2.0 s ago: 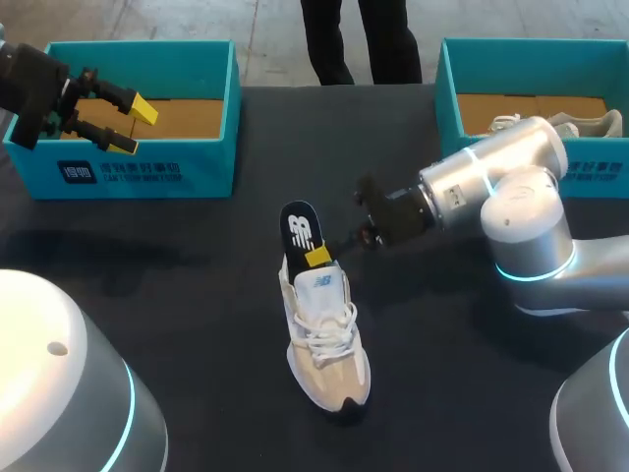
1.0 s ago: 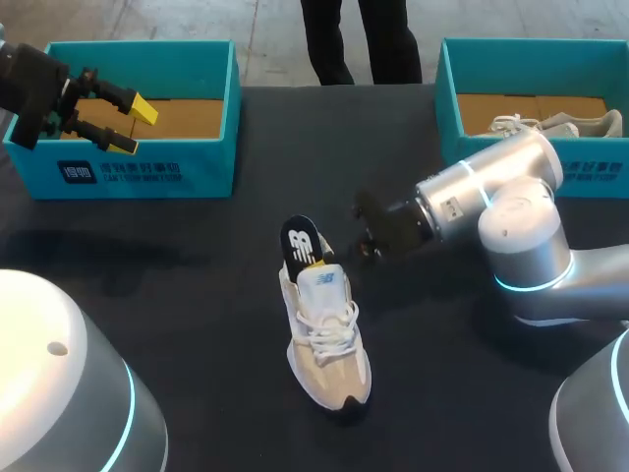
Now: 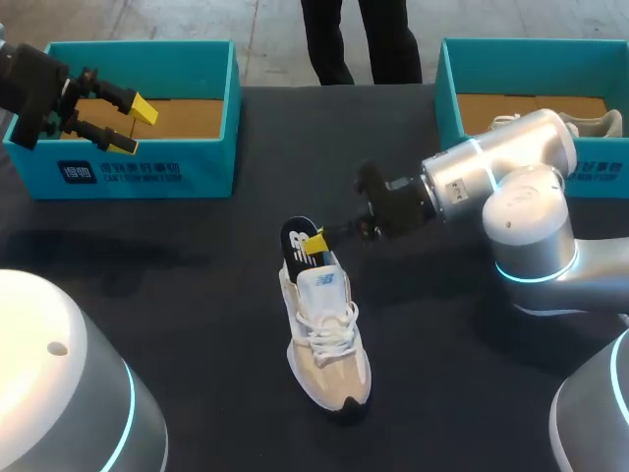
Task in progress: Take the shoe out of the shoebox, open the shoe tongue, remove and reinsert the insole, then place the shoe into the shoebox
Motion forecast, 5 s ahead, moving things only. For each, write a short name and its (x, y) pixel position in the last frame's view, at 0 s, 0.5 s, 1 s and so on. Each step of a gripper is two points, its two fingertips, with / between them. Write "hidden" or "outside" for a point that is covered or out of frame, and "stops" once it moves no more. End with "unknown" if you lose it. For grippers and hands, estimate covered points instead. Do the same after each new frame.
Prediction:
black insole with white logo: (316, 303) (316, 304) (316, 311) (317, 318) (319, 321) stops
robot's right gripper: (304, 249)/(305, 246) (304, 242)/(304, 242) (304, 253)/(304, 253) (305, 268)/(305, 268) (307, 269)/(308, 269) (302, 253)/(304, 248) (302, 252)/(302, 251) (303, 258)/(303, 257) (298, 243)/(302, 237) (297, 236)/(301, 230) (306, 250)/(306, 250)

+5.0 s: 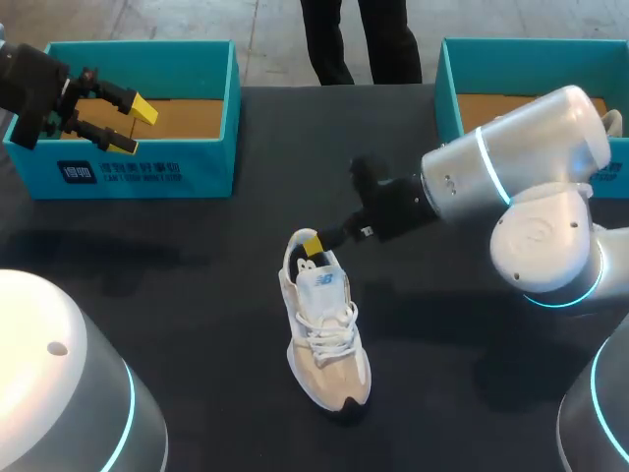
robot's right gripper: (306, 250)/(306, 250) (307, 244)/(307, 244) (305, 239)/(305, 239) (297, 249)/(297, 249) (290, 257)/(290, 257) (289, 264)/(289, 264) (297, 267)/(297, 267) (297, 266)/(297, 266) (299, 271)/(299, 271) (294, 267)/(294, 267) (294, 268)/(294, 268)

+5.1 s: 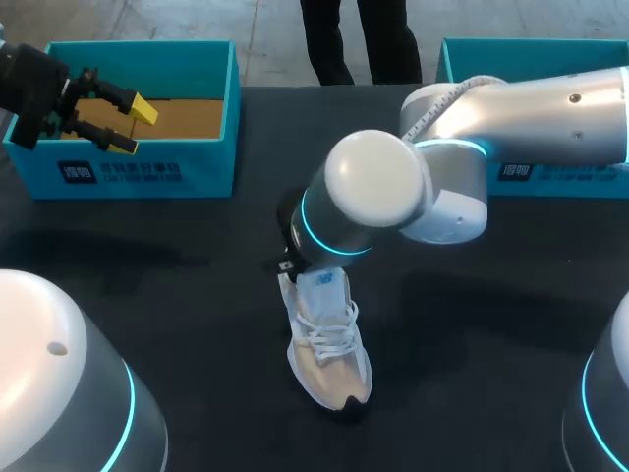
robot's right gripper: (294, 268)/(294, 268) (295, 273)/(295, 273) (301, 280)/(301, 280) (291, 273)/(291, 273) (296, 276)/(296, 276) (293, 282)/(293, 282) (294, 284)/(294, 284) (294, 281)/(294, 281) (297, 276)/(297, 276) (291, 275)/(291, 275) (292, 273)/(292, 273)

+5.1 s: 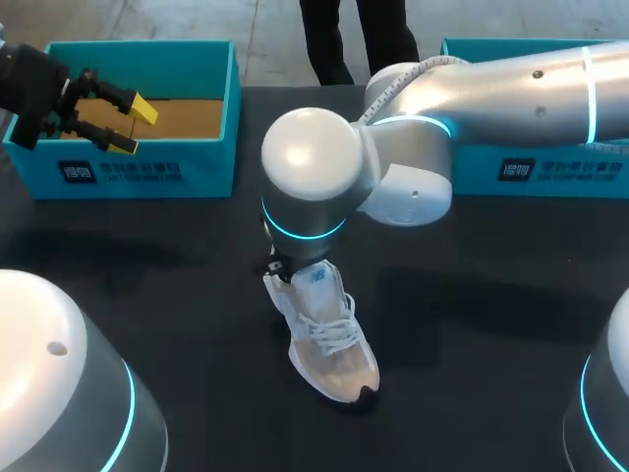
robot's right gripper: (295, 272)/(295, 272) (289, 272)/(307, 265) (287, 278)/(318, 265) (281, 287)/(330, 268) (285, 295)/(334, 276) (290, 300)/(340, 282) (292, 299)/(344, 278) (297, 296)/(324, 282) (296, 293)/(316, 281) (302, 292)/(318, 282) (306, 288)/(322, 278)

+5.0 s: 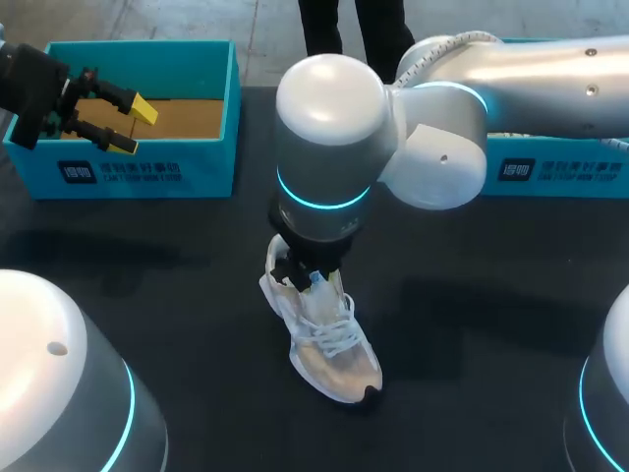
robot's right gripper: (306, 288)/(322, 278) (308, 288)/(320, 280) (305, 289)/(313, 283) (301, 270)/(311, 262) (293, 264)/(322, 236) (292, 263)/(329, 226) (296, 266)/(315, 216) (296, 258)/(289, 205) (300, 250)/(283, 202) (291, 251)/(261, 209) (292, 253)/(261, 215)

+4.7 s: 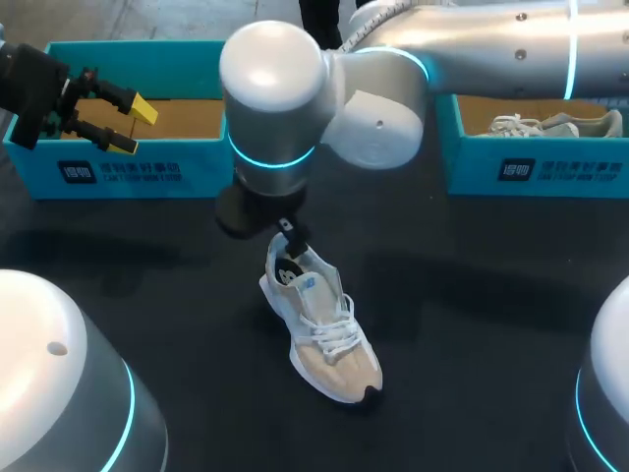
white and beige sneaker: (320, 322) (320, 322) (320, 322) (320, 322) (320, 322) (320, 318) (326, 315) (335, 311) (349, 301) (386, 263) (422, 225)
black insole with white logo: (318, 324) (318, 324) (318, 324) (318, 324) (318, 324) (318, 320) (324, 317) (333, 315) (347, 305) (383, 268) (419, 230)
robot's right gripper: (290, 251)/(260, 211) (292, 256)/(261, 219) (290, 259)/(258, 224) (287, 262)/(258, 230) (287, 265)/(261, 236) (286, 266)/(268, 248) (281, 261)/(275, 255) (289, 261)/(284, 254) (316, 233)/(311, 225) (371, 189)/(365, 181) (402, 139)/(396, 131)

